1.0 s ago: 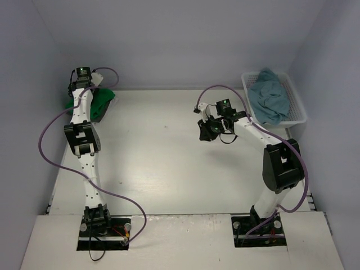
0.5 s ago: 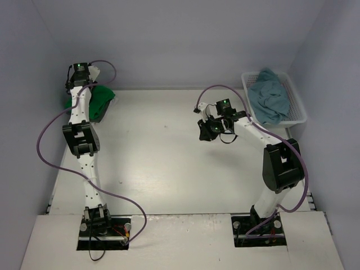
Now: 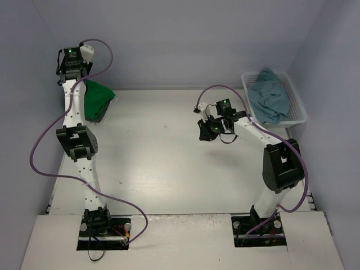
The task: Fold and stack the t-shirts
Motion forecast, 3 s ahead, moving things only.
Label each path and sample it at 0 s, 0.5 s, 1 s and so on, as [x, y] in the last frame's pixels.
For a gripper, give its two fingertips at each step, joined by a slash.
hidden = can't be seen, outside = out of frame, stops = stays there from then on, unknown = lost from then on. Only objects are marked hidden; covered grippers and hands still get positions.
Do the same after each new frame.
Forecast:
robot's left gripper: [66, 72]/[77, 77] [81, 89]/[90, 93] [82, 90]/[91, 94] [78, 84]/[88, 89] [77, 72]/[90, 75] [109, 108]/[119, 108] [113, 131]/[123, 132]
robot's right gripper: [200, 141]/[200, 141] [202, 140]/[202, 140] [203, 140]/[203, 139] [203, 140]/[203, 139] [205, 139]/[206, 138] [216, 128]/[218, 127] [229, 128]/[236, 126]

